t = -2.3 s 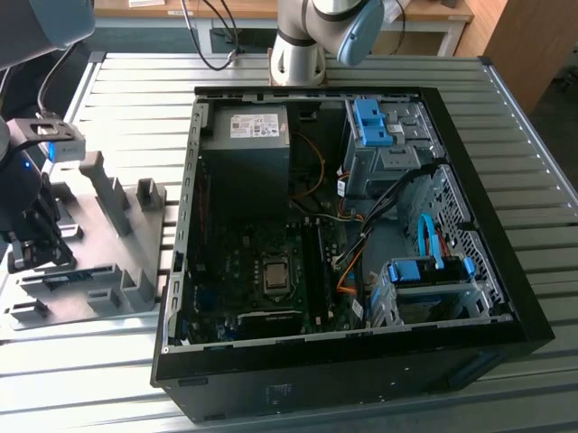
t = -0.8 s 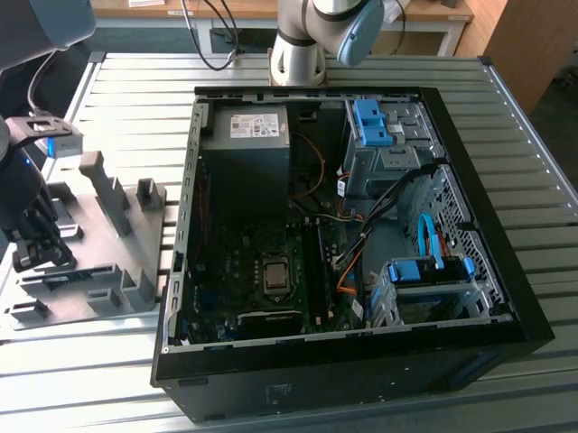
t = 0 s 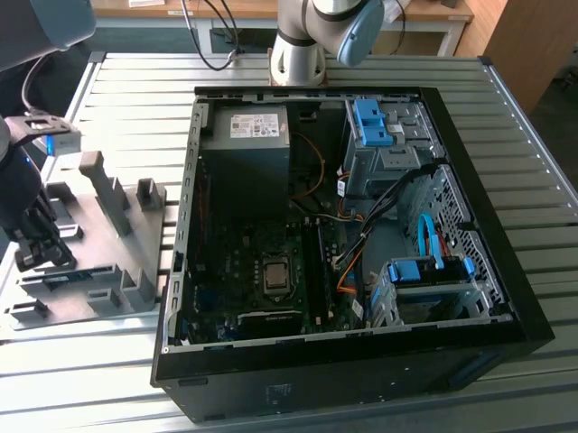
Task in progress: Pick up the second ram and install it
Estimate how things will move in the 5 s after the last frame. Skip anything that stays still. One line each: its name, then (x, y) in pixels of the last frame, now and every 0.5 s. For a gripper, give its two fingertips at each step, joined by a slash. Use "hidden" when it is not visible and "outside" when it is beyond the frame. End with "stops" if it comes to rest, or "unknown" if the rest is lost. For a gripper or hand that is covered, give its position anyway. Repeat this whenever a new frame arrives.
black two-finger gripper: (57, 244)/(55, 259) (58, 245)/(55, 260) (58, 246)/(55, 261) (59, 247)/(54, 262) (60, 248)/(54, 264) (62, 252)/(54, 266) (62, 255)/(53, 270) (62, 258)/(52, 273) stops

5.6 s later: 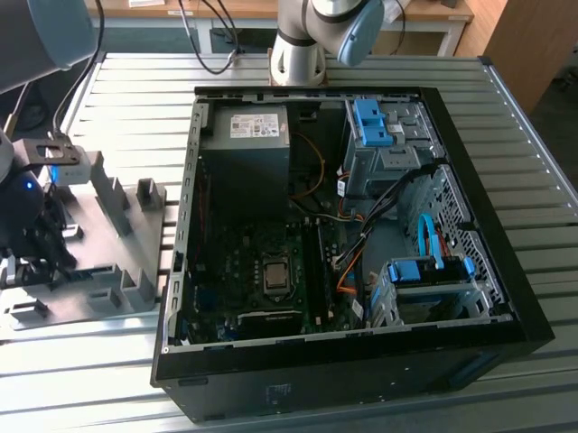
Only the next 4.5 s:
black two-finger gripper: (63, 262)/(54, 276) (66, 265)/(57, 279) (68, 268)/(60, 281) (70, 271)/(62, 284) (68, 276)/(66, 280) (68, 277)/(66, 281) (68, 277)/(66, 281) (67, 276)/(65, 279) (66, 274)/(64, 278) (61, 269)/(60, 272)

